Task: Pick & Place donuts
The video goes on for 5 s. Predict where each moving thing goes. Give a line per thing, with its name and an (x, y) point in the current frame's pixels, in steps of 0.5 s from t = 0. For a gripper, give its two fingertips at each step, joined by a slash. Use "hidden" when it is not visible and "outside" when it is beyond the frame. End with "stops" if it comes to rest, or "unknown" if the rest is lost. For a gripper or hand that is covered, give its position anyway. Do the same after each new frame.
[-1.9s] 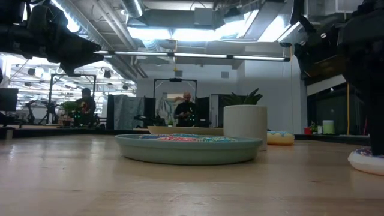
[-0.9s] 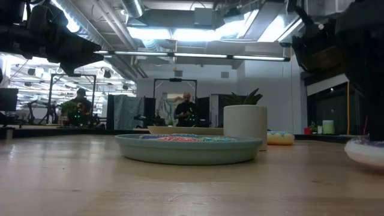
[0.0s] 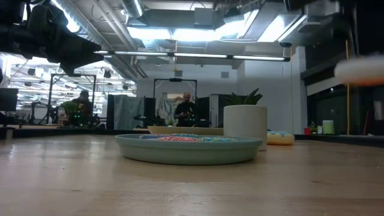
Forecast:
purple sprinkled donut: (370, 71) (328, 22) (286, 23) (264, 29) (244, 47) (224, 64) (211, 84) (211, 109) (211, 133) (210, 136) (209, 137)
robot's right gripper: (370, 76)/(368, 79) (325, 27)/(323, 33) (282, 33)/(280, 38) (264, 31)/(262, 35) (258, 41)/(256, 44) (223, 61)/(221, 63) (205, 90)/(203, 91) (205, 122)/(203, 122) (211, 136)/(209, 135) (209, 136)/(206, 135) (207, 136)/(203, 134)

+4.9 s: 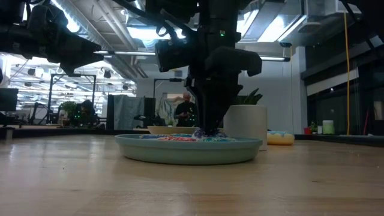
robot's right gripper: (208, 137)/(204, 134) (206, 131)/(203, 128) (202, 125)/(204, 124) (187, 122)/(188, 122) (183, 138)/(183, 138) (182, 141)/(182, 141) (180, 139)/(180, 139) (178, 124)/(178, 124) (161, 114)/(161, 114) (176, 121)/(176, 121) (183, 136)/(183, 136)

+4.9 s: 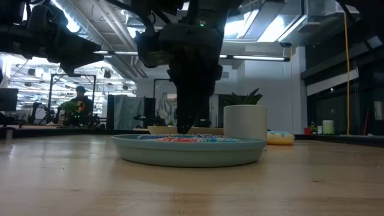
robot's right gripper: (181, 134)/(181, 134) (181, 143)/(181, 143) (188, 143)/(188, 143) (203, 145)/(203, 145) (200, 144)/(200, 144) (186, 112)/(186, 112) (182, 75)/(182, 75) (223, 58)/(225, 60) (293, 61)/(295, 67) (357, 76)/(353, 81) outside/(383, 90)

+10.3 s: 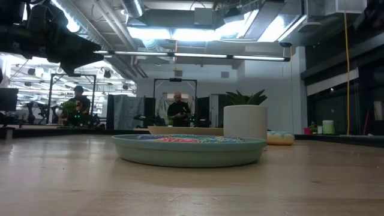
chocolate frosted donut: hidden hidden (380, 1) (339, 1) (299, 1) hidden hidden hidden hidden hidden hidden

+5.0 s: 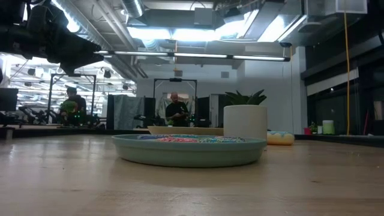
chocolate frosted donut: hidden (171, 2) (171, 53) (179, 89) (187, 115) (191, 122) (194, 127) stops
robot's right gripper: outside outside (171, 48)/(171, 48) (179, 85)/(178, 86) (185, 110)/(184, 111) (192, 120)/(191, 120) (192, 126)/(191, 127) (193, 126)/(192, 127) (191, 120)/(188, 124) (186, 112)/(191, 116) (174, 85)/(188, 92)

